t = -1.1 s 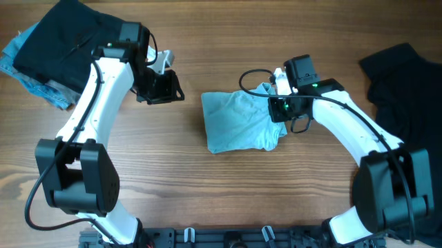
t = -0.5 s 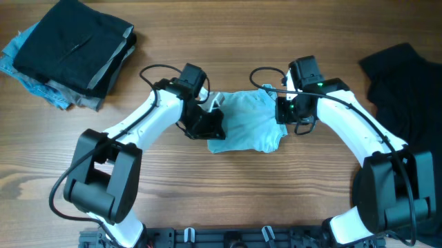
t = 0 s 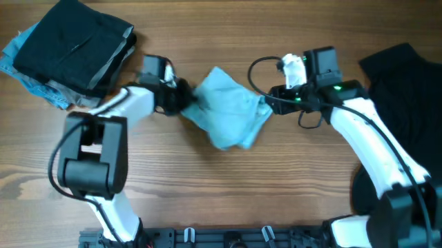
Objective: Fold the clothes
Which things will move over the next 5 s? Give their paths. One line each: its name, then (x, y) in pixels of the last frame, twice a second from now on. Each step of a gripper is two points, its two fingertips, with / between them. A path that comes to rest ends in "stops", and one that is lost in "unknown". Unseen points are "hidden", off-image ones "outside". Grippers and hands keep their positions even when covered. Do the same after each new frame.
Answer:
light blue garment: (228, 109) (223, 107) (228, 107) (180, 54) (119, 25) (70, 39) stops
robot's left gripper: (197, 99)/(197, 99) (181, 116)/(200, 105) (216, 123)/(224, 116) (182, 84)/(183, 84) (62, 45)/(75, 34) (19, 42)/(39, 28) (78, 106)/(125, 104) stops
robot's right gripper: (265, 100)/(277, 97) (250, 117)/(254, 116) (250, 118)/(254, 117) (276, 108)/(279, 108) (278, 115)/(281, 115) (283, 105)/(288, 104) (302, 99)/(341, 89) (296, 85)/(336, 73) (300, 138)/(342, 118) (285, 142)/(319, 124) (284, 142)/(319, 124)

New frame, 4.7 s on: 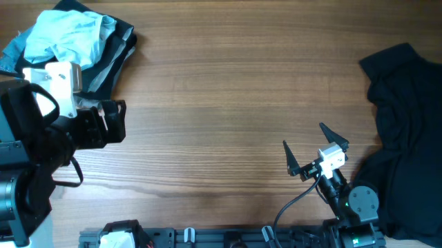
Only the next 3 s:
robot's left gripper: (76, 107)/(124, 104) (78, 107)/(125, 105) (58, 98)/(111, 97) (103, 132)/(141, 131) stops

